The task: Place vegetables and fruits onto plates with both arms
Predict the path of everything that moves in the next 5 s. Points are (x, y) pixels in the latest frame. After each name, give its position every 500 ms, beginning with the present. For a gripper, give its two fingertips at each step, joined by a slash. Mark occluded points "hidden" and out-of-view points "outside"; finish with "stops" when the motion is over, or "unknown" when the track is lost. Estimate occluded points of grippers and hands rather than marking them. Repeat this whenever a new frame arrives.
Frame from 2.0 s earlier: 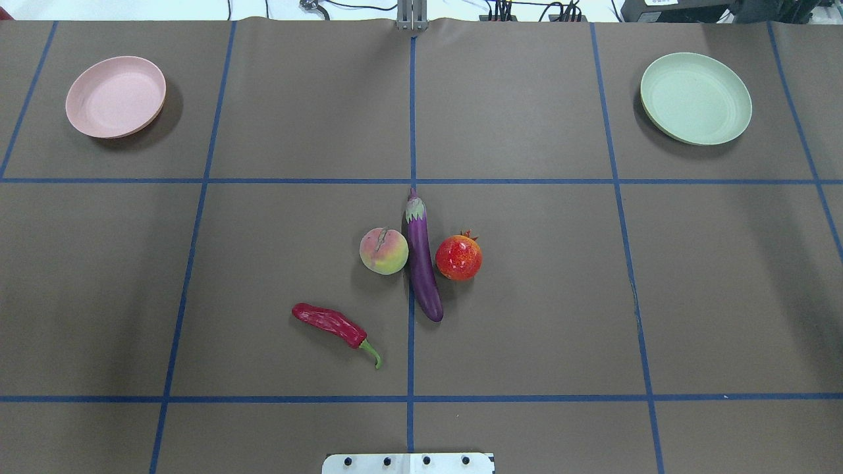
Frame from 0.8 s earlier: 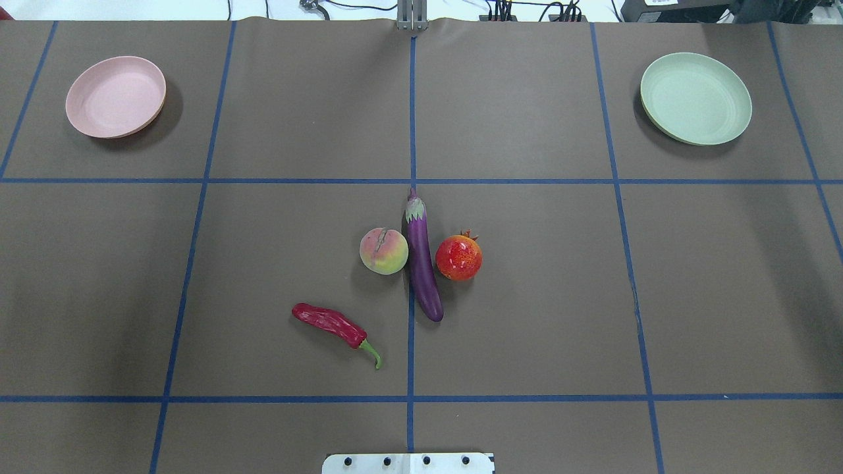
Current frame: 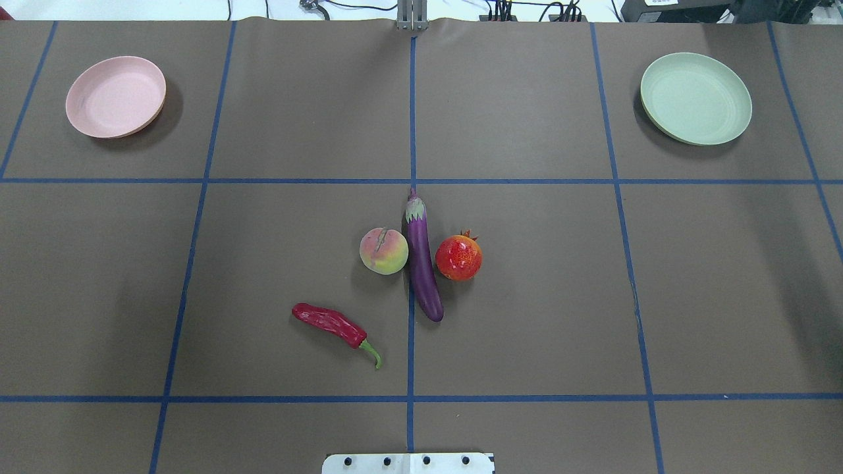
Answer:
red chili pepper: (337, 328) (337, 328) (337, 328) (337, 328) (337, 328) (337, 328) (340, 329) (331, 302) (304, 243) (282, 209) (276, 203)
robot's left gripper: outside (85, 225)/(133, 197) (203, 282)/(248, 246) (266, 320)/(306, 279) (304, 331)/(339, 290) (309, 341)/(343, 302) (324, 340)/(346, 313) (326, 316)/(337, 301) (292, 241)/(305, 227) (273, 210)/(286, 197) (273, 210)/(287, 197)
robot's right gripper: outside (799, 175)/(840, 174) (684, 171)/(727, 177) (581, 173)/(627, 186) (541, 187)/(588, 203) (529, 192)/(575, 209) (520, 191)/(567, 209) (505, 201)/(553, 220) (478, 236)/(524, 253) (453, 256)/(500, 273) (448, 250)/(493, 267)

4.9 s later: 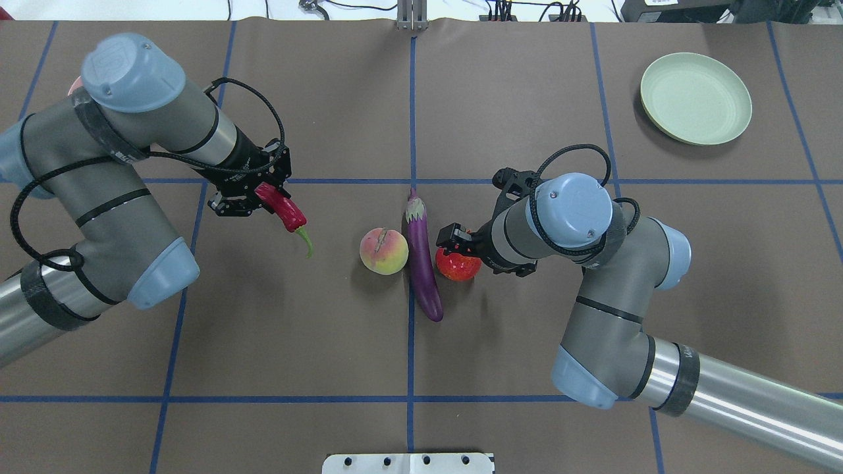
red chili pepper: (282, 209) (252, 177) (222, 144) (153, 117) (118, 91) (104, 72) (120, 82) stops
red pomegranate: (458, 257) (459, 257) (460, 258) (477, 211) (528, 146) (616, 99) (671, 88) (704, 84) (720, 86) (734, 86) (733, 84)
robot's left gripper: (273, 209)/(286, 197) (269, 201)/(283, 188) (217, 147)/(232, 135) (145, 114)/(162, 106) (111, 91)/(127, 85) (97, 72)/(113, 67) (83, 52)/(127, 39) (115, 36)/(162, 16) (226, 77)/(266, 47) (340, 139)/(374, 104) (382, 180)/(423, 154)
robot's right gripper: (447, 252)/(493, 269) (446, 247)/(491, 264) (446, 247)/(481, 262) (452, 212)/(487, 230) (515, 131)/(549, 152) (600, 86)/(634, 102) (655, 79)/(691, 89) (701, 71)/(738, 79) (710, 72)/(754, 82) (696, 55)/(742, 66) (679, 43)/(725, 55)

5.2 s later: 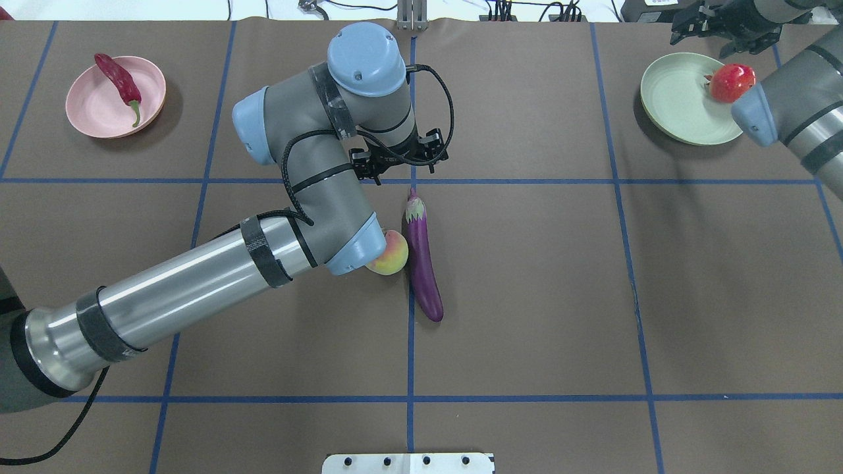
purple eggplant: (421, 259) (421, 259) (421, 259) (442, 262) (461, 251) (382, 212) (297, 175) (224, 141) (192, 117) (160, 93) (133, 78)
robot's left gripper: (382, 181)/(430, 169) (395, 210)/(442, 209) (397, 225)/(440, 223) (418, 236)/(435, 234) (443, 221)/(460, 216) (401, 160)/(418, 153) (296, 144)/(312, 138) (202, 108)/(218, 100) (147, 87)/(163, 80) (132, 62)/(148, 56) (115, 51)/(130, 45)
robot's right gripper: (673, 41)/(718, 54) (666, 42)/(711, 55) (639, 35)/(683, 53) (603, 39)/(645, 61) (558, 74)/(601, 95) (503, 132)/(546, 151) (436, 199)/(480, 218) (392, 225)/(436, 248) (364, 232)/(406, 258) (357, 235)/(399, 260) (358, 240)/(398, 264)

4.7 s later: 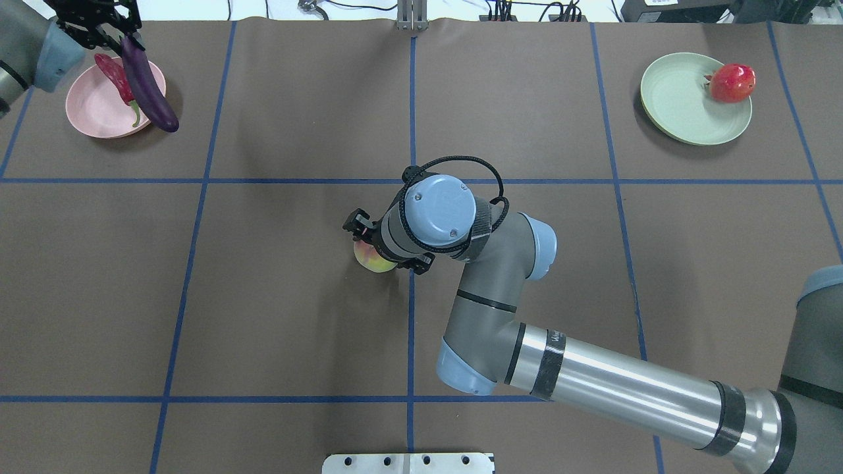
purple eggplant: (145, 82) (121, 75) (98, 82) (82, 90) (76, 96) (88, 95) stops
pink-yellow peach: (377, 249) (377, 250) (429, 181) (545, 112) (643, 65) (684, 78) (690, 98) stops
robot's left gripper: (127, 57)/(142, 50) (101, 48)/(117, 42) (73, 52)/(90, 48) (55, 60)/(79, 56) (31, 42)/(83, 34) (61, 3)/outside outside (32, 54)/(92, 33) outside/(46, 105) outside outside
robot's right gripper: (358, 238)/(398, 262) (359, 239)/(396, 262) (405, 154)/(441, 181) (529, 68)/(566, 92) (629, 55)/(666, 72) (670, 72)/(709, 86) (684, 84)/(728, 98) (694, 77)/(740, 93) (722, 110)/(769, 127) (803, 144)/outside outside

